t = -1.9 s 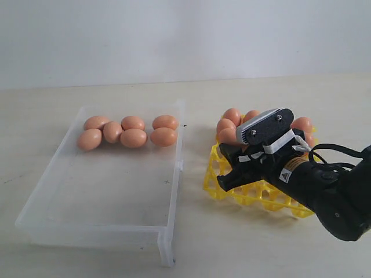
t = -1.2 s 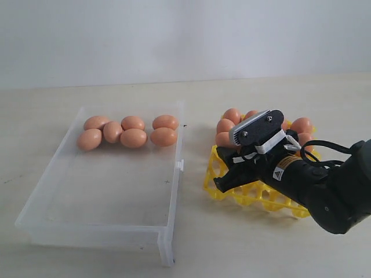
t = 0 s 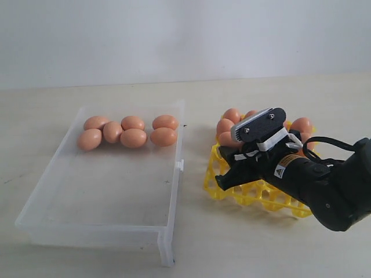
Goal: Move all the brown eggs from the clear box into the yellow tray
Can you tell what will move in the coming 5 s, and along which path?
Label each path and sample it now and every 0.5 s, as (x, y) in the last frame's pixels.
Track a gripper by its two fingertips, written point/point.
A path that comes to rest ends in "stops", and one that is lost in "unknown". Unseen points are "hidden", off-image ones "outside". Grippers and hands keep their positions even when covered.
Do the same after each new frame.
brown egg: (230, 141) (228, 143) (226, 145) stops
robot's right gripper: (222, 152)/(243, 139) (221, 145)/(246, 133) (237, 74)/(256, 71) (270, 16)/(271, 16) (276, 11)/(276, 11) (276, 14)/(276, 14) (272, 10)/(272, 10) (272, 4)/(272, 4) outside outside (214, 4)/outside

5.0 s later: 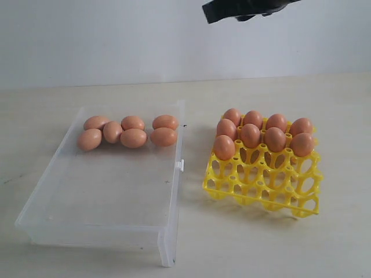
brown egg: (163, 137) (163, 137) (163, 137) (163, 137) (163, 137) (163, 137) (163, 137) hidden hidden (161, 83) (242, 93)
robot's right gripper: (214, 4)/outside (135, 68)/(159, 46) (128, 112)/(150, 94) (145, 141)/(161, 121) (151, 147)/(165, 127) (156, 152)/(170, 131) (155, 153)/(167, 135) (149, 147)/(163, 129) (128, 137)/(146, 121) (148, 94)/(173, 80) (283, 106)/(317, 105)

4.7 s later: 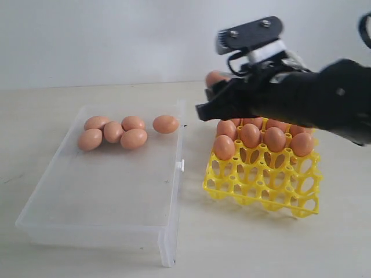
brown egg: (217, 81) (258, 102) (267, 117) (253, 128) (251, 125) (249, 129) hidden (249, 149) stops
robot's right gripper: (207, 95)/(236, 84) (281, 109)/(314, 109) (238, 132)/(265, 130) (241, 136)/(267, 133) (239, 135)/(264, 131) (237, 139)/(263, 135) (236, 143)/(264, 138) (237, 132)/(265, 129) (233, 91)/(257, 88) (221, 72)/(221, 72) (221, 74)/(222, 74)

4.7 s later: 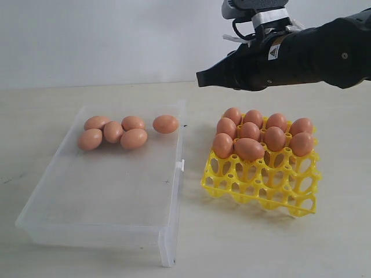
brown egg: (133, 138) (133, 138) (133, 138) (133, 138) (133, 138) (133, 138) hidden hidden hidden hidden (187, 103)
robot's right gripper: (221, 73)/(221, 73) (202, 82)/(206, 80) (137, 102)/(162, 87) (122, 149)/(142, 132) (121, 151)/(139, 134) (132, 148)/(148, 130) (127, 156)/(144, 140) (117, 169)/(136, 154) (85, 140)/(108, 127) (84, 112)/(108, 97) (170, 120)/(197, 105)

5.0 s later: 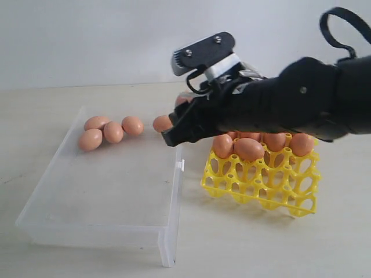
brown egg: (187, 103) (268, 114) (278, 133) (278, 144) (280, 145) (283, 145) (282, 146) hidden hidden hidden hidden
robot's right gripper: (170, 120)/(197, 105) (251, 125)/(283, 117) (259, 151)/(289, 145) (258, 155)/(287, 150) (256, 148)/(284, 143) (267, 152)/(295, 148) (263, 154)/(291, 149) (263, 155)/(290, 151) (261, 147)/(290, 143) (262, 132)/(292, 131) (265, 111)/(297, 111)

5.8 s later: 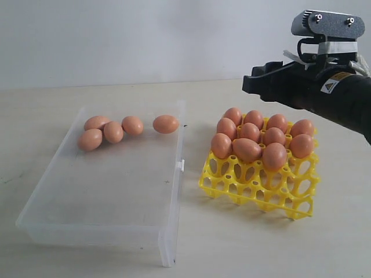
robot's right gripper: (252, 74)/(280, 74) (255, 66)/(283, 67) (261, 44)/(291, 46) (267, 67)/(267, 67) (184, 89)/(188, 86) (122, 115)/(138, 103) (112, 124)/(134, 107) (115, 126)/(136, 109) (118, 130)/(138, 116) (119, 136)/(138, 123) (118, 132)/(135, 121)

